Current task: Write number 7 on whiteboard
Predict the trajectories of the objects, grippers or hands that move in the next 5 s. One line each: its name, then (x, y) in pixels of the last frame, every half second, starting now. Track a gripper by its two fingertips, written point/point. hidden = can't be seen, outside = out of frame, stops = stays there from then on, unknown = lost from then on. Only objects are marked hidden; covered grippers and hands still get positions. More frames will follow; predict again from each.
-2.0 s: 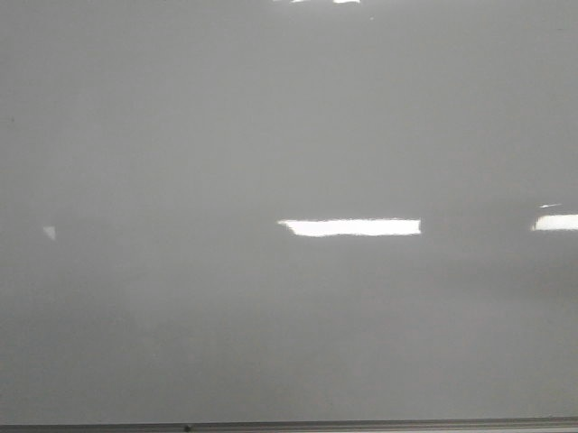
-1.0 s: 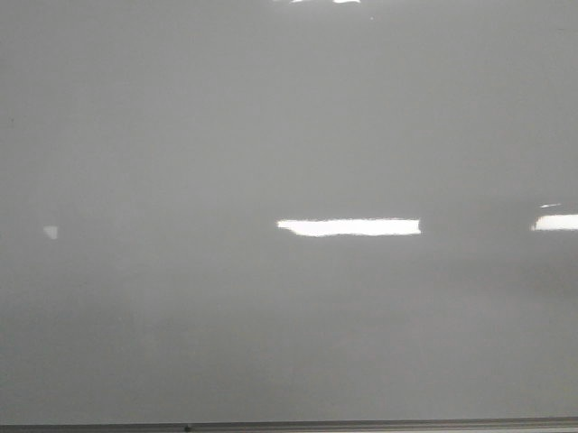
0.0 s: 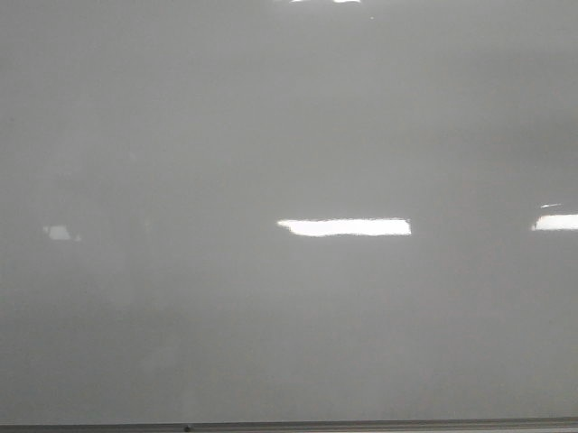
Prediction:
whiteboard marker with taped red magnet: hidden hidden hidden hidden hidden hidden hidden hidden (108, 56) (184, 70) (232, 77)
left gripper: outside outside outside outside outside outside outside outside (79, 129)/(98, 106) (138, 157)/(161, 134) (178, 173)/(203, 149)
right gripper: outside outside outside outside outside outside outside outside outside (558, 78)/(560, 36) (489, 76)/(475, 36)

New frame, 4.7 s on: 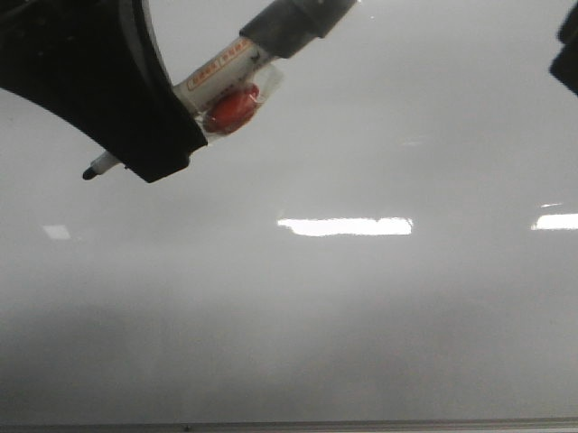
whiteboard marker with taped red magnet: (224, 78) (237, 77) (251, 76) (295, 72) (336, 56) (374, 19) (350, 31) (390, 36) (395, 62) (371, 66) (341, 42)
left gripper: (169, 172)/(193, 148) (183, 174)/(208, 150) (197, 176)/(223, 152) (166, 119)/(193, 87) (146, 83)/(175, 48) outside outside outside outside outside (220, 131)/(250, 82)
right gripper: (558, 78)/(560, 36) (448, 76)/(424, 36) (337, 74)/(289, 36) (374, 63)/(327, 29) (403, 46)/(366, 19) (414, 18)/(400, 3) (380, 31)/(366, 13) (419, 37)/(405, 17) (439, 60)/(416, 39) (449, 59)/(416, 34) (455, 30)/(417, 4)

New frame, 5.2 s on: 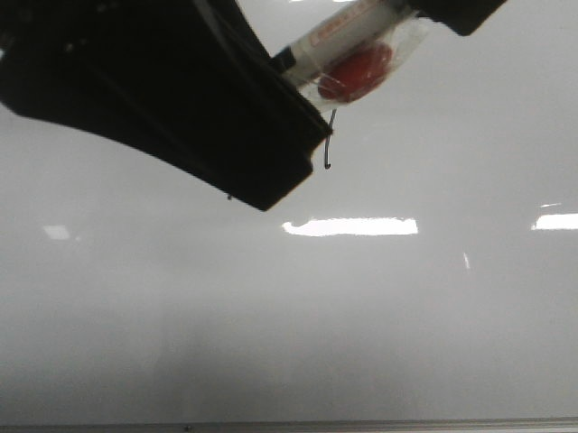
whiteboard marker with taped red magnet: (340, 41) (341, 44) (201, 31) (116, 23) hidden hidden hidden hidden hidden hidden hidden
left gripper: (288, 190)/(315, 144) (281, 166)/(304, 128) (158, 123)/(177, 93) (72, 97)/(87, 73) (46, 96)/(57, 75) (20, 95)/(28, 76) (4, 94)/(9, 78) outside outside outside outside

